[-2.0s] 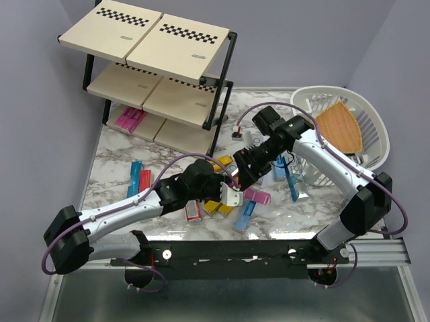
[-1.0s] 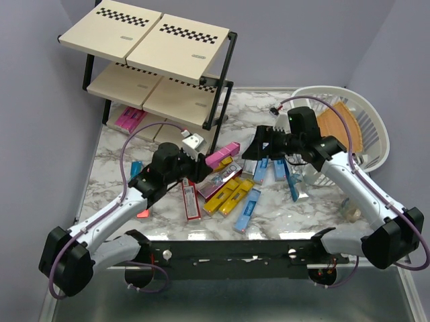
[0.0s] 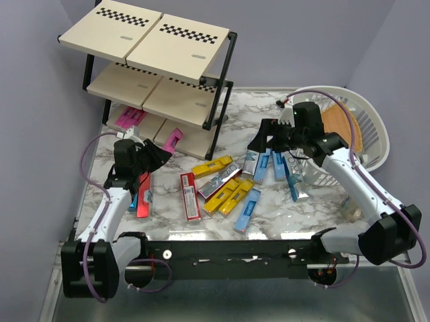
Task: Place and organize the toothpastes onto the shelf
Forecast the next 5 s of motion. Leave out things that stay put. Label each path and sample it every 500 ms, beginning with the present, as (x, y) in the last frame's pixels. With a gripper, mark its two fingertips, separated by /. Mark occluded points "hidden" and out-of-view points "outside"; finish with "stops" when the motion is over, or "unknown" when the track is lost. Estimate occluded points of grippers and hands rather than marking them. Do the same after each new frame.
pink toothpaste box: (170, 144) (150, 125) (147, 120) (146, 120) (146, 124) (153, 128) (153, 125) stops
robot's left gripper: (166, 156)/(171, 153) (148, 134)/(151, 128) (146, 124)/(148, 118) (145, 130)/(148, 120) (140, 137)/(145, 123) (138, 142)/(145, 126) (141, 138)/(158, 131) (140, 138)/(156, 136) (141, 137)/(155, 135) (145, 141)/(158, 140) (144, 138)/(157, 138)

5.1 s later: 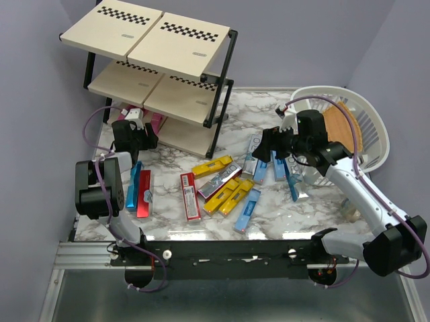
pink toothpaste box: (155, 124) (154, 124) (153, 124) (151, 124) (150, 124) (148, 123) stops
robot's left gripper: (144, 138)/(157, 137) (143, 138)/(155, 137) (144, 139)/(156, 137) (146, 138)/(154, 137) (148, 139)/(153, 136) (145, 138)/(148, 132) (140, 145)/(144, 134) (139, 139)/(141, 133) (136, 132)/(137, 126) (132, 137)/(136, 128) (150, 139)/(153, 127)

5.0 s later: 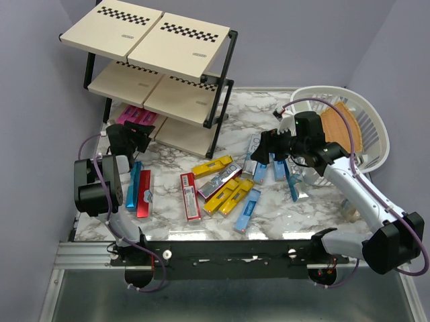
robot's left gripper: (149, 137)/(153, 125) (152, 126)/(153, 114) (153, 125)/(153, 113) (149, 122)/(150, 110) (146, 121)/(145, 109) (144, 120)/(143, 108) (143, 121)/(142, 108) (134, 122)/(134, 108) (108, 139)/(110, 124) (113, 137)/(120, 123) (118, 128)/(122, 113)

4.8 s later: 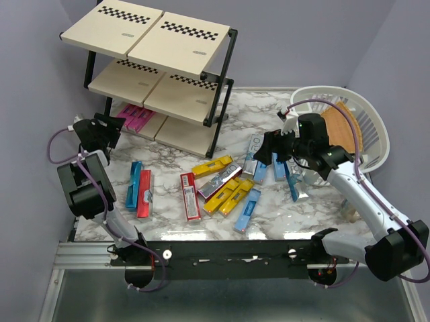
robot's left gripper: (119, 132)/(123, 118) (119, 128)/(122, 114) (121, 125)/(124, 111) (123, 128)/(126, 113) (130, 131)/(147, 122) (135, 144)/(158, 142) (149, 156)/(173, 158) (154, 154)/(178, 159) (167, 157)/(189, 165) (188, 168)/(208, 182) (221, 196)/(235, 219)
robot's right gripper: (255, 156)/(271, 149) (254, 156)/(270, 151) (253, 155)/(269, 150) (254, 155)/(270, 150) (257, 157)/(276, 154) (256, 173)/(274, 176) (250, 189)/(268, 197) (247, 196)/(263, 204) (249, 195)/(262, 202) (253, 196)/(263, 201) (252, 185)/(260, 190)

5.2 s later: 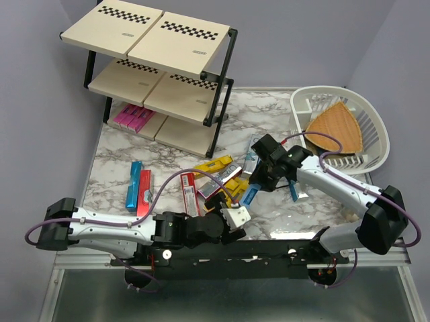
light blue toothpaste box: (247, 199) (246, 197) (245, 194) (237, 182) (215, 164) (194, 144) (172, 120) (139, 94) (104, 67) stops
robot's left gripper: (227, 202)/(239, 225) (227, 202)/(242, 222) (231, 202)/(240, 212) (228, 197)/(235, 204) (203, 179)/(212, 183) (183, 165)/(193, 167) (165, 135)/(175, 137) (125, 103)/(134, 104) (96, 78)/(106, 79) (98, 71)/(107, 73) (99, 70)/(108, 72)
robot's right gripper: (251, 183)/(260, 188) (250, 180)/(259, 186) (248, 179)/(257, 185) (244, 173)/(256, 183) (241, 154)/(262, 163) (249, 148)/(272, 151) (256, 150)/(280, 149) (257, 148)/(281, 144) (256, 147)/(280, 142) (254, 147)/(278, 142) (253, 146)/(277, 141)

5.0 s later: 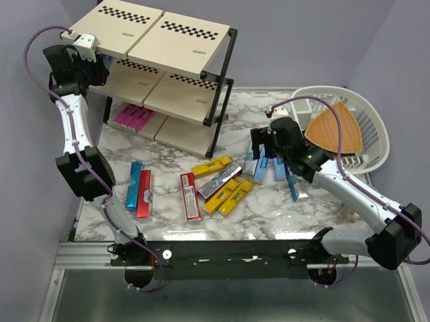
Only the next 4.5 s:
light blue toothpaste box: (106, 65) (107, 71) (109, 76) stops
robot's left gripper: (99, 70)/(108, 72) (101, 90)/(110, 92) (97, 82)/(106, 84) (96, 81)/(110, 84) (96, 89)/(108, 90) (97, 80)/(105, 81) (98, 81)/(107, 83) (91, 84)/(111, 87) (88, 108)/(113, 104) (131, 138)/(156, 138)
robot's right gripper: (253, 146)/(277, 141) (253, 146)/(277, 140) (255, 147)/(278, 141) (255, 147)/(278, 142) (255, 149)/(278, 143) (254, 149)/(277, 143) (253, 151)/(276, 145) (253, 152)/(276, 146) (254, 154)/(278, 152) (260, 156)/(277, 161)

